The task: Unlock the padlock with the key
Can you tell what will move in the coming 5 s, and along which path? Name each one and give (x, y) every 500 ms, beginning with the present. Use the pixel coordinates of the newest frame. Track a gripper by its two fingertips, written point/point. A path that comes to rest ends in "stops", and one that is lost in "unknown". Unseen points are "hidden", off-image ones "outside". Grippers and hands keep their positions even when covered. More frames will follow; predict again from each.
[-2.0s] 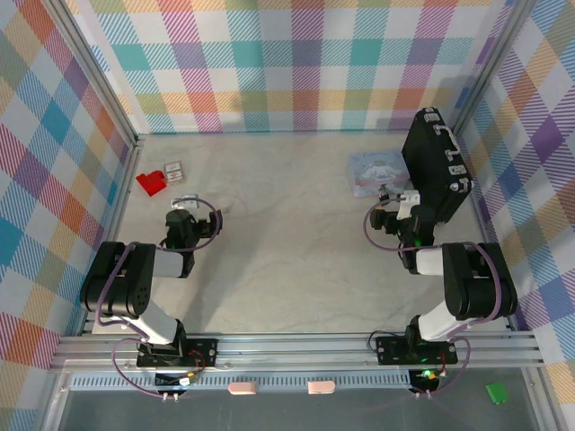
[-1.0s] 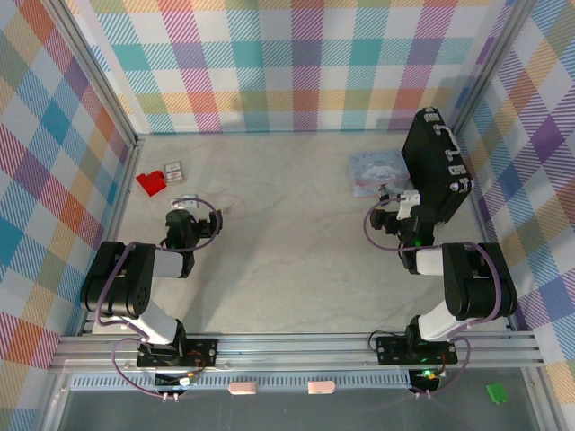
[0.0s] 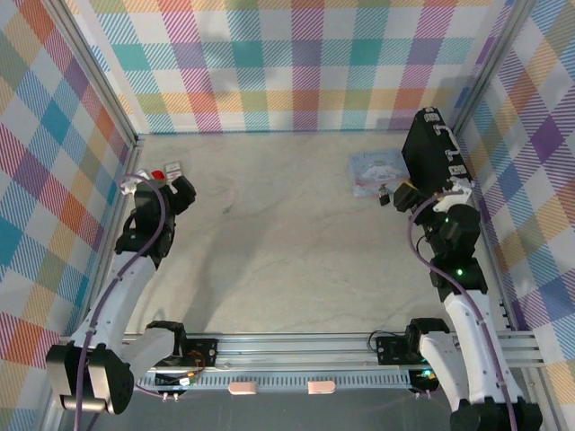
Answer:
small metal key: (227, 209) (227, 209) (227, 209) hidden hidden hidden (269, 218) (284, 217) (290, 218) (295, 220) (299, 221)
robot's left gripper: (153, 204)/(181, 184) (197, 214)/(223, 202) (211, 208)/(231, 206) (221, 210)/(234, 211) (231, 212)/(231, 212) (240, 218)/(240, 218) (270, 223)/(270, 223) (282, 221)/(282, 221) (291, 224)/(291, 224) (293, 226)/(293, 226) (296, 228)/(296, 228)
robot's right gripper: (405, 183)/(434, 194) (389, 213)/(409, 229) (382, 222)/(398, 240) (381, 222)/(397, 241) (380, 223)/(395, 243) (357, 226)/(370, 244) (310, 229)/(318, 239) (296, 223)/(300, 225) (294, 224)/(299, 225) (296, 225)/(300, 226) (298, 227)/(301, 227)

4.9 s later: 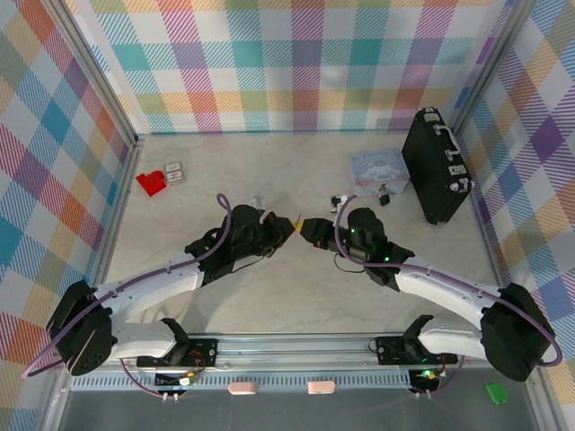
small metal key: (298, 221) (300, 223) (295, 213) (302, 204) (305, 203) (305, 205) hidden hidden hidden hidden hidden
robot's left gripper: (295, 227)/(295, 227) (297, 229)/(297, 229) (298, 219)/(298, 219) (303, 207)/(303, 207) (305, 209)/(305, 209) (306, 211)/(306, 211) (306, 211)/(306, 211) (297, 217)/(303, 217) (258, 211)/(272, 210) (257, 226)/(268, 224) (265, 233)/(273, 230)
robot's right gripper: (297, 226)/(301, 227) (299, 226)/(301, 227) (317, 220)/(322, 223) (317, 208)/(319, 213) (311, 208)/(313, 212) (304, 207)/(305, 209) (305, 207)/(306, 208) (308, 214)/(308, 214) (291, 242)/(291, 242) (282, 248)/(282, 248) (274, 240)/(274, 240)

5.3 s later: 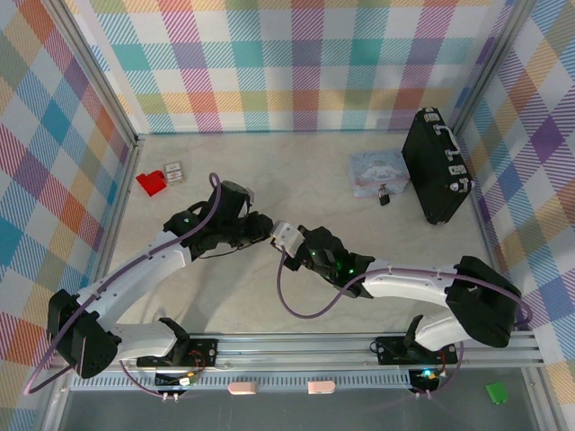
small metal key: hidden hidden hidden (265, 237) (275, 230) (287, 224) (293, 228) (296, 229) (296, 231) (327, 219) (367, 212)
robot's left gripper: (266, 233)/(272, 230) (269, 232)/(270, 232) (269, 231)/(269, 231) (261, 231)/(261, 231) (264, 224)/(264, 224) (282, 220)/(282, 220) (289, 224)/(289, 224) (290, 225)/(290, 225) (290, 224)/(290, 224) (279, 210)/(288, 216) (301, 204)/(313, 202)
robot's right gripper: (273, 237)/(274, 237) (272, 237)/(272, 236) (273, 235)/(273, 234) (274, 239)/(284, 227) (300, 221)/(309, 216) (297, 228)/(301, 223) (296, 231)/(298, 226) (297, 234)/(297, 231) (298, 234)/(298, 234) (313, 223)/(313, 223) (378, 218)/(378, 218)

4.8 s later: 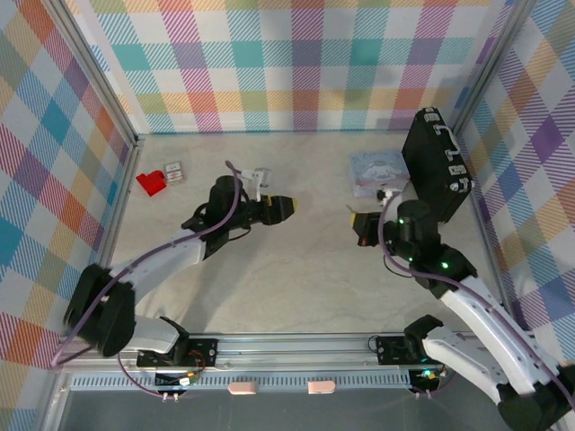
small metal key: (351, 210) (392, 215) (393, 221) (394, 225) (396, 230) (400, 232) (398, 231) (389, 231) (372, 231) (359, 232) (349, 235)
translucent blue plastic box: (378, 172) (378, 172) (378, 172) (378, 172) (378, 172) (378, 172) (376, 172) (360, 176) (326, 186) (294, 200) (273, 214)
robot's left gripper: (285, 201)/(296, 202) (330, 203)/(343, 200) (341, 194)/(360, 189) (349, 193)/(370, 190) (372, 203)/(390, 200) (376, 201)/(389, 198) (379, 199)/(381, 198) (366, 201)/(366, 201) (318, 210)/(318, 210) (270, 230)/(270, 230) (270, 242)/(270, 242)
robot's right gripper: (353, 216)/(353, 216) (392, 222)/(393, 222) (393, 226)/(393, 226) (391, 231)/(392, 231) (397, 235)/(397, 235) (400, 238)/(401, 238) (400, 238)/(401, 238) (395, 236)/(395, 236) (375, 236)/(376, 236) (359, 240)/(359, 240) (351, 239)/(351, 239)

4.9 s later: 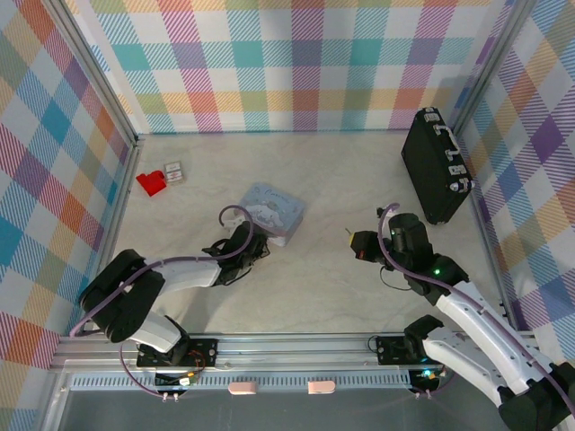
small metal key: (349, 233) (347, 239) (345, 244) (341, 248) (337, 251) (335, 254) (336, 254) (337, 254) (333, 256) (329, 258) (325, 259)
translucent blue plastic box: (270, 214) (284, 215) (298, 217) stops
robot's left gripper: (261, 242)/(261, 242) (306, 248)/(306, 248) (307, 251)/(307, 251) (310, 250)/(310, 250) (307, 249)/(307, 249) (304, 248)/(307, 247) (301, 245)/(312, 242) (305, 237)/(315, 234) (304, 239)/(306, 239) (306, 248)/(308, 248) (309, 243)/(310, 242)
robot's right gripper: (351, 238)/(352, 238) (350, 239)/(351, 239) (347, 251)/(347, 251) (330, 261)/(331, 261) (331, 260)/(332, 261) (337, 257)/(337, 258) (339, 258)/(339, 258) (340, 257)/(340, 257) (339, 259)/(339, 259) (330, 262)/(331, 262) (325, 262)/(325, 262)

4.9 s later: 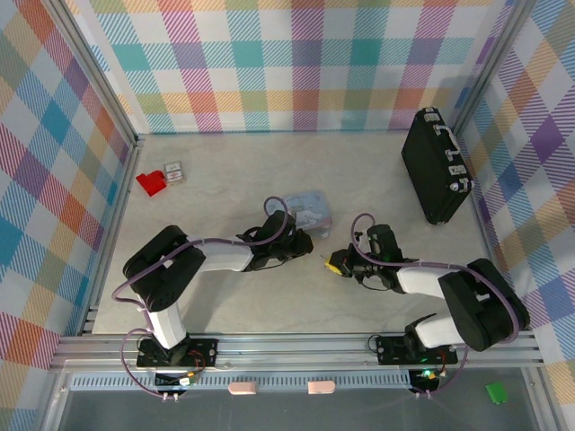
small metal key: (325, 260) (322, 255) (320, 251) (320, 250) (319, 248) stops
robot's right gripper: (326, 262)/(327, 263) (322, 258)/(322, 258) (321, 253)/(321, 253) (322, 253)/(322, 253) (321, 251)/(321, 252) (321, 251)/(321, 251) (321, 247)/(321, 248) stops

